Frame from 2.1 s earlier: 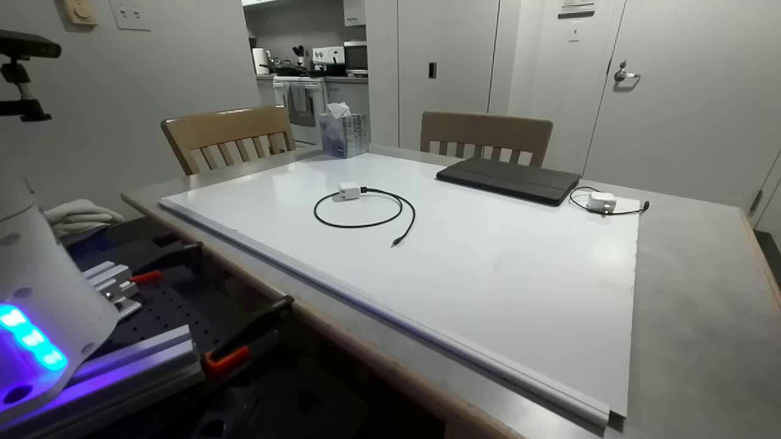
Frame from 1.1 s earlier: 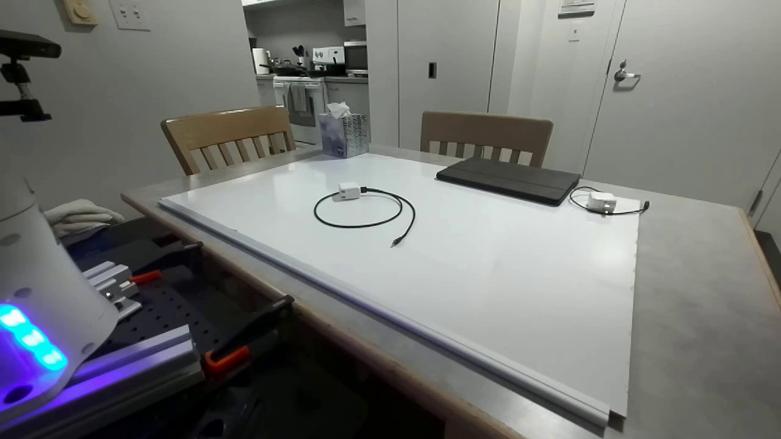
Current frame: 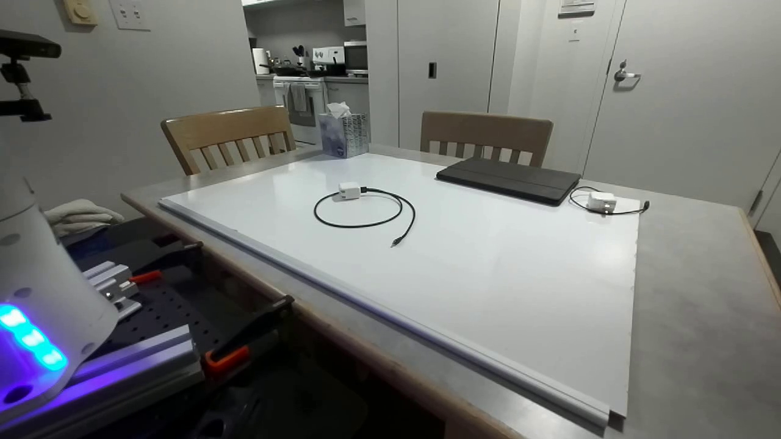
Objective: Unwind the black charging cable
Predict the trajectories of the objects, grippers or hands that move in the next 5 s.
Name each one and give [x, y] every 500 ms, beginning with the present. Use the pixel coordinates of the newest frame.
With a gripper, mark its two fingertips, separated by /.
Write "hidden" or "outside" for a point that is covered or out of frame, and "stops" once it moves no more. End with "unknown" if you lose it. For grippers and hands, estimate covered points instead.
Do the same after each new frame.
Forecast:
gripper: outside outside outside [417, 24]/[366, 15] [444, 61]/[392, 50] [441, 96]/[392, 80] [445, 96]/[395, 80] [435, 104]/[384, 96] [428, 121]/[377, 109] [428, 121]/[376, 110] [411, 140]/[361, 126]

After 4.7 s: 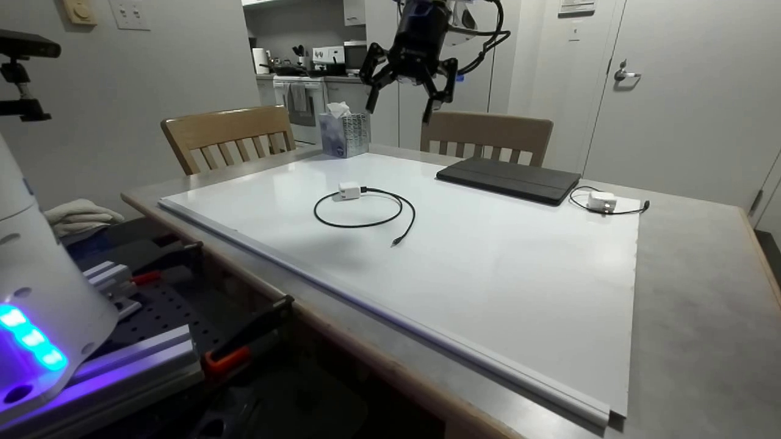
gripper: [425, 125]/[373, 114] [404, 152]/[354, 138] [420, 179]/[372, 174] [437, 178]/[389, 175] [450, 187]/[401, 186] [441, 201]/[392, 200] [438, 206]/[390, 206] [435, 206]/[387, 207] [435, 211]/[388, 214] [430, 218]/[384, 221] [431, 229]/[385, 231]

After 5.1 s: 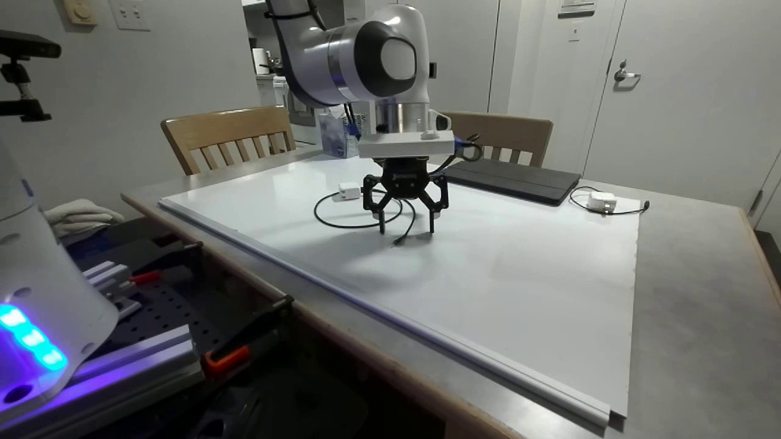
black charging cable: [369, 215] [366, 215] [363, 214] [360, 212] [356, 210] [352, 207] [348, 206] [345, 204] [342, 202] [337, 201] [331, 201]
gripper: [430, 230]/[386, 231] [408, 230]/[387, 230] [398, 228]/[397, 228] [408, 217]/[406, 217] [398, 194]/[397, 194] [397, 194]/[396, 194] [380, 183]/[379, 183] [383, 175]/[383, 175] [381, 169]/[380, 169] [364, 154]/[364, 155] [357, 155]/[357, 155]

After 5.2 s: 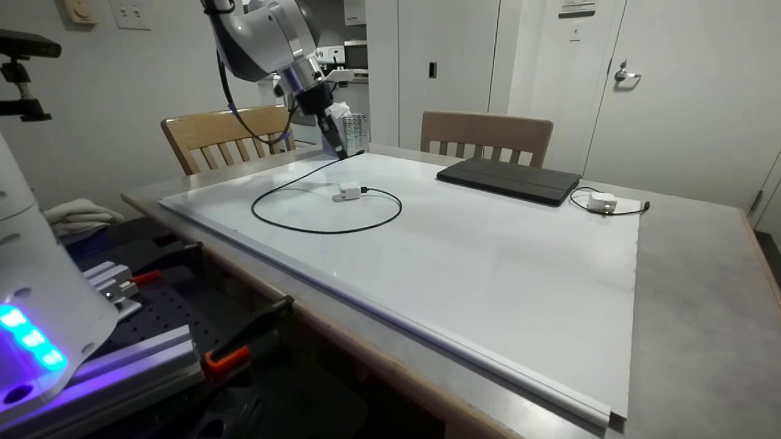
black charging cable: [328, 201] [323, 203] [319, 204] [316, 205] stops
gripper: [342, 157]/[343, 157] [323, 159]/[323, 159] [313, 157]/[313, 157] [290, 159]/[291, 159] [279, 162]/[280, 162] [254, 165]/[255, 165] [260, 166]/[271, 165] [274, 153]/[297, 150] [283, 149]/[302, 145] [285, 150]/[304, 146] [315, 150]/[326, 146]

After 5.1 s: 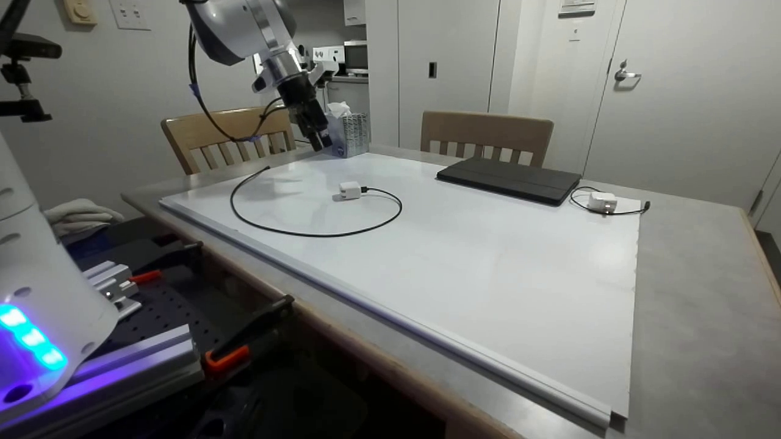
gripper: [318, 150]/[328, 146] [333, 151]/[339, 151] [321, 164]/[325, 172] [311, 172]/[313, 183] [309, 180]/[309, 189] [311, 179]/[321, 182] [314, 177]/[322, 180] [328, 179]/[332, 184] [344, 177]/[353, 187] [333, 182]/[339, 195] [339, 182]/[343, 195]

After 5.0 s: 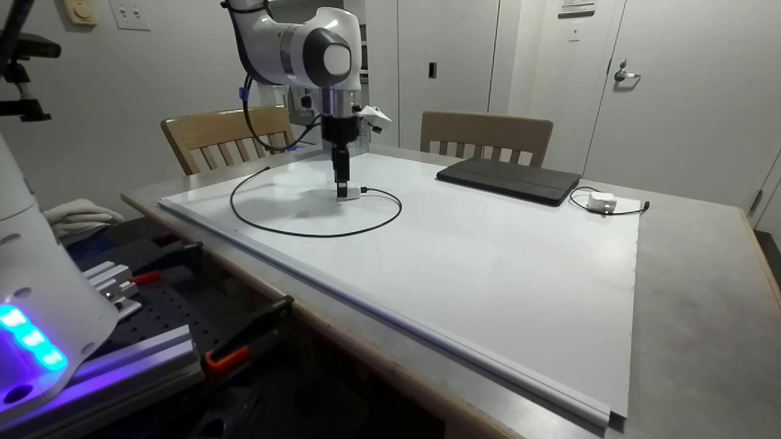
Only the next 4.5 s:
black charging cable: [312, 210] [313, 210] [314, 212] [314, 213] [315, 216] [317, 219] [324, 220] [334, 222] [338, 222] [358, 221]
white power adapter: [349, 190] [349, 191] [351, 192] [352, 193] [360, 191] [370, 190] [400, 187] [439, 183] [452, 184] [494, 186]
gripper: [339, 182]/[343, 195] [345, 184]/[349, 197] [350, 192]/[352, 199] [353, 192]/[351, 199] [365, 190]/[358, 197] [375, 190]/[365, 197] [404, 187]/[389, 195] [449, 183]/[430, 191] [453, 183]/[433, 191] [514, 186]/[489, 192]

